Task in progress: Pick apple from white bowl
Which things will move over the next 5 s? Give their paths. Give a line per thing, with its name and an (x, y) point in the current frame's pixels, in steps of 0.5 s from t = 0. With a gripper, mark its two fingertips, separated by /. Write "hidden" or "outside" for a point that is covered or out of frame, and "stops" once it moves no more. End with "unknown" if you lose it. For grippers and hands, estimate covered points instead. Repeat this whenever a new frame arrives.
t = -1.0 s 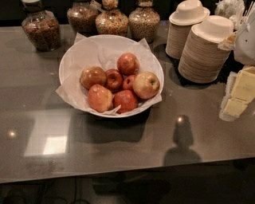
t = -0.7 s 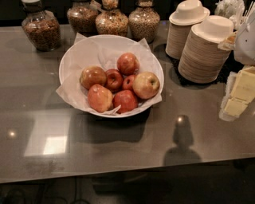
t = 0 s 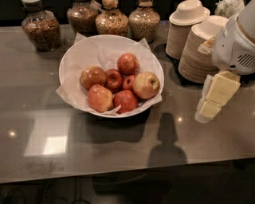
robot gripper with yellow fingers: (201, 119)/(200, 50) (186, 121)/(183, 52) (181, 122)/(180, 53) (174, 122)/(178, 52) (161, 118)/(167, 53) (152, 115)/(160, 55) (148, 112)/(157, 56) (144, 108)/(154, 56) (139, 103)/(149, 57) (141, 103)/(151, 59) (142, 103)/(153, 61)

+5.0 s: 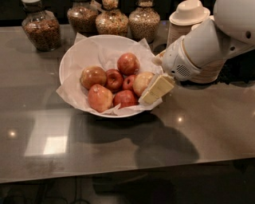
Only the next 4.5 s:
yellow-red apple: (146, 85) (146, 85) (146, 85) (146, 85) (146, 85) (145, 84) (144, 81) (142, 76) (141, 68) (137, 56)
robot gripper with yellow fingers: (142, 103)/(153, 61) (140, 104)/(152, 63) (139, 105)/(150, 67) (138, 105)/(149, 70) (137, 105)/(147, 73) (138, 101)/(145, 74) (136, 95)/(142, 73) (134, 90)/(140, 68) (133, 83)/(139, 60) (131, 73)/(136, 48)

